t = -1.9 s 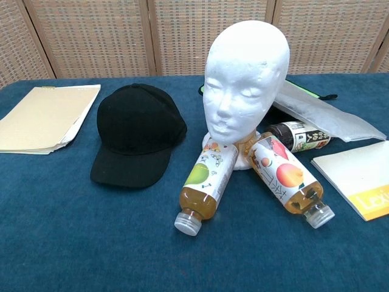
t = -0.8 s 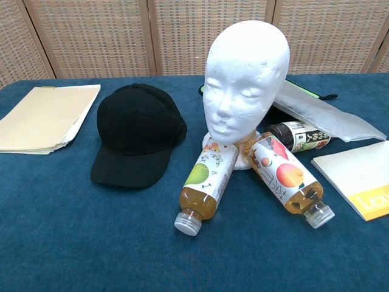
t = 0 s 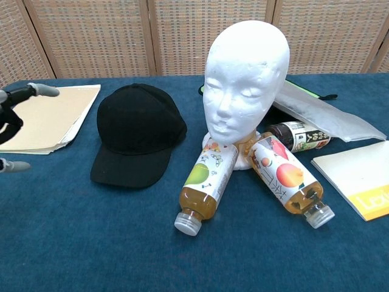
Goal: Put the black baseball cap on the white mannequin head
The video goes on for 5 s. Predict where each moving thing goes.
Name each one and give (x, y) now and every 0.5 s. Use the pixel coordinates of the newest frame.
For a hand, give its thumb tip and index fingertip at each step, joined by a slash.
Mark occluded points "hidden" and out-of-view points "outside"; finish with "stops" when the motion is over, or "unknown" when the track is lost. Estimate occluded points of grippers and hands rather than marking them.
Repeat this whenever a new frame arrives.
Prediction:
black baseball cap: (137, 135) (137, 135) (137, 135) (137, 135) (137, 135) (140, 130) (139, 122) (138, 113) (134, 96) (128, 76) (122, 47)
five-fingered robot hand: (29, 166)/(58, 92) (64, 169)/(88, 128) (80, 184)/(103, 144) (102, 186)/(125, 147) (108, 188)/(130, 151) (114, 176)/(131, 145) (105, 164)/(115, 142) (96, 146)/(102, 132) (90, 118)/(94, 107) (81, 94)/(84, 83) (70, 62)/(72, 52)

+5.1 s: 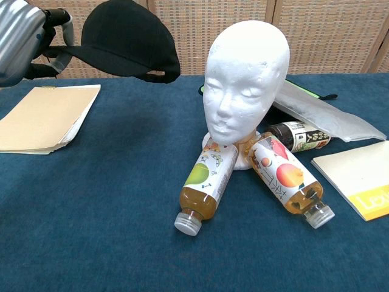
black baseball cap: (120, 41) (146, 0) (187, 0) (233, 0) (266, 0) (263, 9) (258, 22) (255, 39) (247, 48) (245, 48) (244, 57)
five-fingered robot hand: (68, 55)/(70, 45) (90, 1)/(91, 0) (130, 0)/(131, 0) (173, 0)/(175, 0) (206, 0)/(209, 0) (208, 0)/(211, 0) (207, 9)/(209, 0) (205, 35)/(207, 24) (189, 48)/(192, 36) (181, 44)/(183, 33) (178, 59)/(181, 49)

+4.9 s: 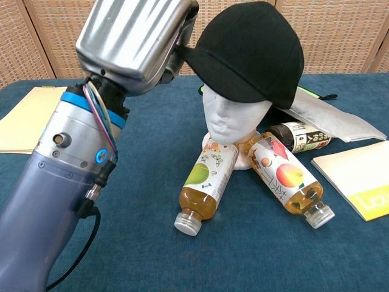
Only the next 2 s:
black baseball cap: (246, 55) (236, 66) (239, 69) stops
dark drink bottle: (297, 137) (300, 140) (303, 143) stops
five-fingered robot hand: (181, 55)/(183, 45) (170, 74)/(174, 63) (154, 112)/(180, 54) (139, 141)/(172, 56) (86, 149)/(110, 55)

